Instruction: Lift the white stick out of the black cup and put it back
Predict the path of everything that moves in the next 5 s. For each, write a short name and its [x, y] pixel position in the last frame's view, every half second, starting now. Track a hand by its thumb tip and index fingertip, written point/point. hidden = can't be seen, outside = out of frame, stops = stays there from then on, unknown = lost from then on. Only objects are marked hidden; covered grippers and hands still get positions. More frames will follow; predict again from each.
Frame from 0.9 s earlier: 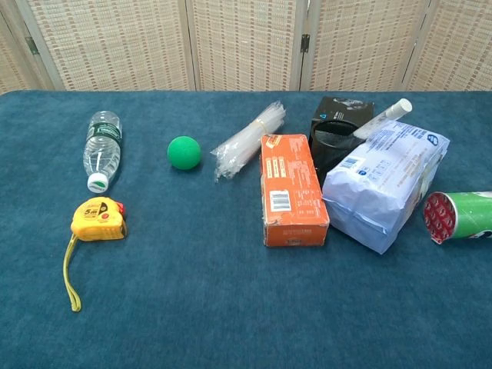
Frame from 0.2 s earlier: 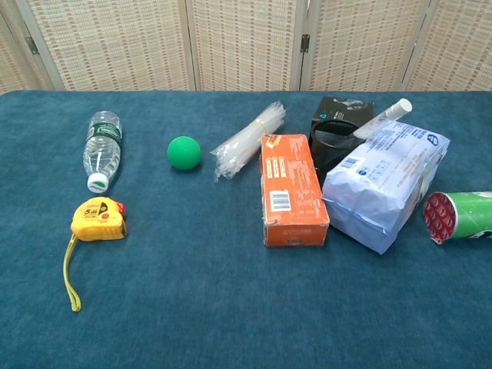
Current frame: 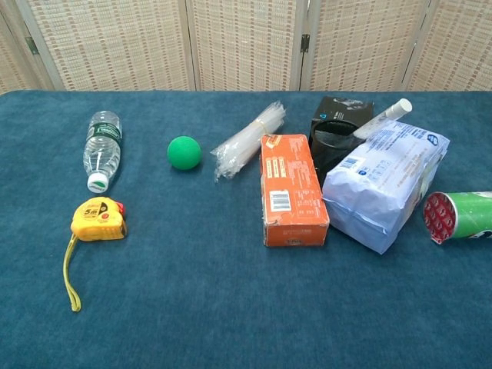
translucent white-capped tube: [364, 132] [364, 132] [364, 132] [364, 132] [364, 132] [363, 131] [365, 119] [388, 73] [413, 41] [433, 53] [429, 22]
robot hand: outside outside [424, 131]/[412, 105] [402, 134]/[393, 111] [378, 137]/[372, 119] [366, 137]/[363, 123] [366, 123]/[363, 110] [395, 66]/[392, 54] [429, 27]/[424, 17] [441, 46]/[437, 33] [445, 10]/[440, 7]

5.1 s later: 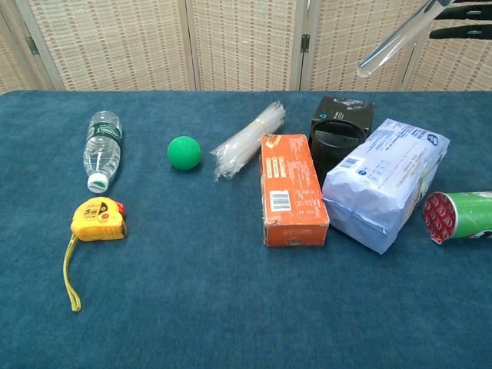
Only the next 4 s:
translucent white-capped tube: [427, 14] [434, 47] [427, 22] [426, 26] [394, 52] [356, 73] [343, 103] [341, 124] [342, 136]
robot hand: [446, 0]/[440, 0] [448, 29]/[444, 18] [445, 8]/[441, 5] [443, 6]/[442, 0] [399, 42]/[411, 11] [357, 72]/[367, 44] [343, 100]/[353, 75] [352, 115]/[352, 69] [434, 97]/[418, 40]

